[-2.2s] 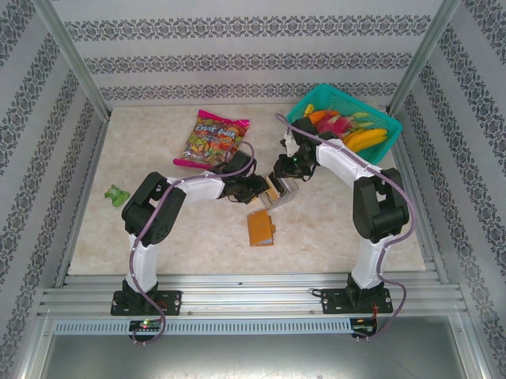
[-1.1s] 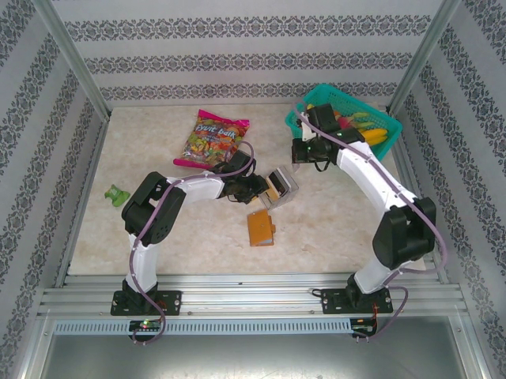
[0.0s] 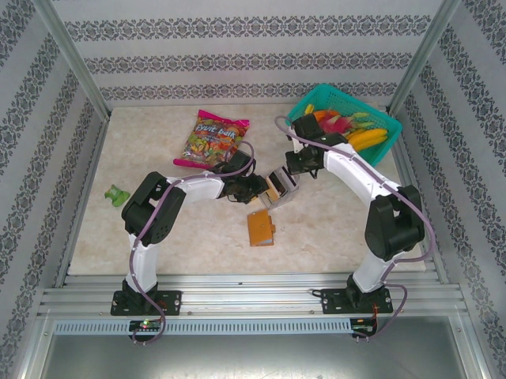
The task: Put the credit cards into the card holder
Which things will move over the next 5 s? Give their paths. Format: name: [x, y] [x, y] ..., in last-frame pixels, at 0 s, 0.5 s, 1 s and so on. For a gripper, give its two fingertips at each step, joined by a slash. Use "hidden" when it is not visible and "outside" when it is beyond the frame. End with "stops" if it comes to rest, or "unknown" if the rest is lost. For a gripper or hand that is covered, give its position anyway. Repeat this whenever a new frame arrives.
orange card holder: [261, 228] [261, 228] [261, 228] [249, 229] [242, 231] [233, 235] [229, 235] [228, 236] [227, 236] [225, 237] [222, 239]
white patterned credit card: [291, 175] [286, 204] [273, 220] [259, 223] [251, 224] [242, 224] [240, 227] [238, 231] [236, 234] [232, 235] [229, 234]
robot's left gripper: [257, 196]/[266, 190] [246, 188]/[259, 181] [234, 213]/[249, 206] [231, 218]/[247, 210] [229, 223]/[245, 214] [228, 221]/[233, 217] [222, 223]/[223, 223] [208, 230]/[223, 219] [204, 243]/[219, 227] [210, 235]/[227, 216] [210, 234]/[222, 220]
robot's right gripper: [295, 166]/[295, 166] [291, 194]/[291, 194] [275, 221]/[275, 221] [256, 221]/[256, 221] [248, 221]/[248, 221] [243, 220]/[243, 220] [241, 227]/[241, 227] [236, 233]/[236, 233] [236, 233]/[236, 233] [232, 230]/[232, 230] [229, 231]/[229, 231]

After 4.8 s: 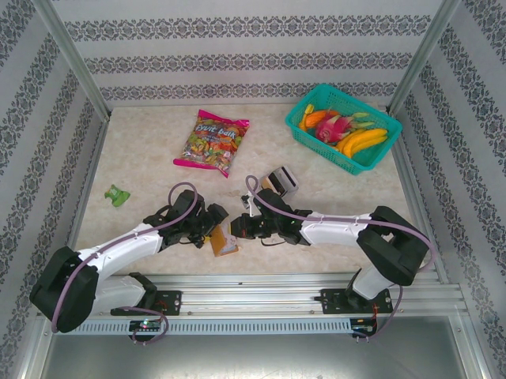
orange card holder: [223, 238] [221, 240] [230, 237] [246, 232] [250, 230] stops
white patterned credit card: [229, 234] [228, 234] [233, 232] [254, 228] [265, 225] [272, 223] [275, 219] [272, 220] [270, 223] [261, 225] [249, 227]
robot's left gripper: [211, 235]/[226, 218] [211, 231]/[218, 223] [216, 225]/[216, 225] [236, 215]/[236, 214] [231, 221]/[232, 221] stops
robot's right gripper: [230, 231]/[230, 231] [229, 232]/[229, 232] [233, 234]/[233, 234] [256, 226]/[256, 226] [273, 224]/[273, 224] [280, 220]/[280, 220] [281, 214]/[281, 214] [272, 217]/[272, 217] [274, 219]/[274, 219] [264, 223]/[264, 223] [250, 223]/[250, 223]

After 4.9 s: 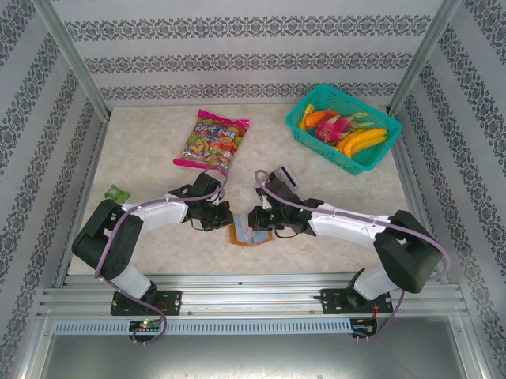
robot's left gripper: [232, 223]/[233, 223] [230, 224]/[231, 224] [230, 224]/[231, 224] [219, 225]/[228, 221] [215, 227]/[229, 220] [222, 227]/[224, 226] stops

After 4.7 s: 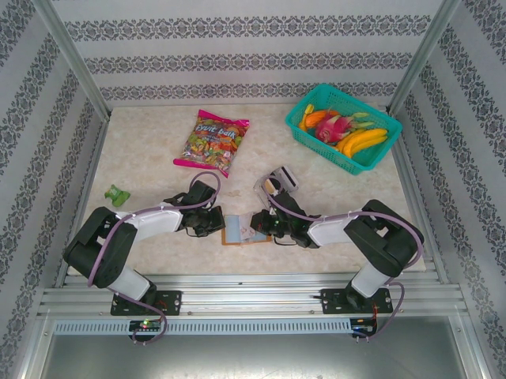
white patterned credit card: [249, 227] [247, 228] [243, 229] [240, 229] [239, 229] [235, 229] [234, 229] stops
robot's left gripper: [222, 227]/[223, 227] [222, 227]/[223, 227] [222, 227]/[223, 227] [222, 227]/[223, 227] [222, 227]/[223, 227] [222, 227]/[223, 227] [222, 226]/[223, 226] [212, 221]/[219, 218] [235, 188]/[246, 183] [250, 189]/[260, 182] [253, 187]/[261, 181]
robot's right gripper: [250, 224]/[250, 224] [249, 225]/[249, 225] [242, 224]/[243, 224] [239, 225]/[240, 225] [247, 228]/[251, 229] [242, 227]/[243, 228] [241, 226]/[246, 227] [266, 197]/[275, 197] [278, 184]/[285, 182] [271, 188]/[277, 186] [268, 190]/[276, 187]

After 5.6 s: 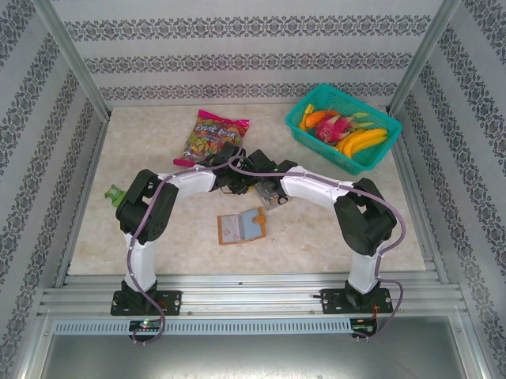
gold credit card with black stripe: hidden hidden hidden [271, 186] [272, 182] [272, 175] [272, 167] [272, 164] [271, 163] [271, 161] [269, 158]
robot's left gripper: [255, 185]/[260, 182] [255, 185]/[260, 182] [255, 185]/[260, 181] [252, 183]/[259, 178] [252, 184]/[262, 175] [260, 178]/[268, 168] [264, 174]/[269, 162] [269, 165]/[270, 159] [269, 163]/[270, 159] [268, 161]/[268, 160] [266, 156]/[266, 155]
robot's right gripper: [271, 188]/[277, 184] [272, 186]/[275, 185] [274, 185]/[274, 184] [276, 182]/[276, 182] [277, 177]/[277, 177] [278, 174]/[278, 174] [279, 163]/[279, 163] [281, 160]/[281, 160] [281, 161]/[281, 161] [279, 159]/[283, 163] [275, 154]/[278, 160]

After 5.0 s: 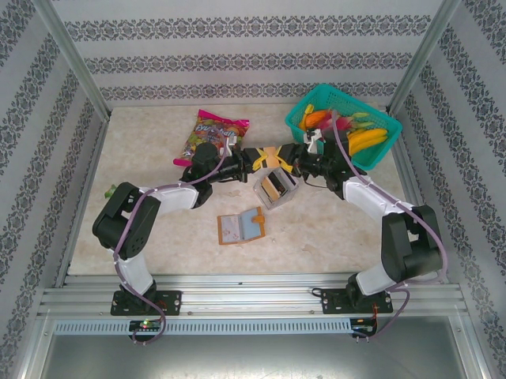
gold credit card with black stripe: [269, 158] [267, 159] [268, 159] [261, 166] [251, 179] [245, 196] [239, 213] [237, 223] stops
robot's left gripper: [266, 156]/[266, 155] [265, 160]/[265, 150] [264, 162]/[264, 154] [262, 162]/[262, 161] [237, 184]/[237, 183] [220, 219]/[221, 219] [231, 223]/[231, 223] [234, 223]/[235, 223] stops
robot's right gripper: [275, 154]/[278, 161] [274, 154]/[274, 154] [274, 155]/[274, 155] [274, 157]/[274, 157] [272, 174]/[275, 176] [249, 223]/[250, 223] [265, 223]/[266, 223] stops

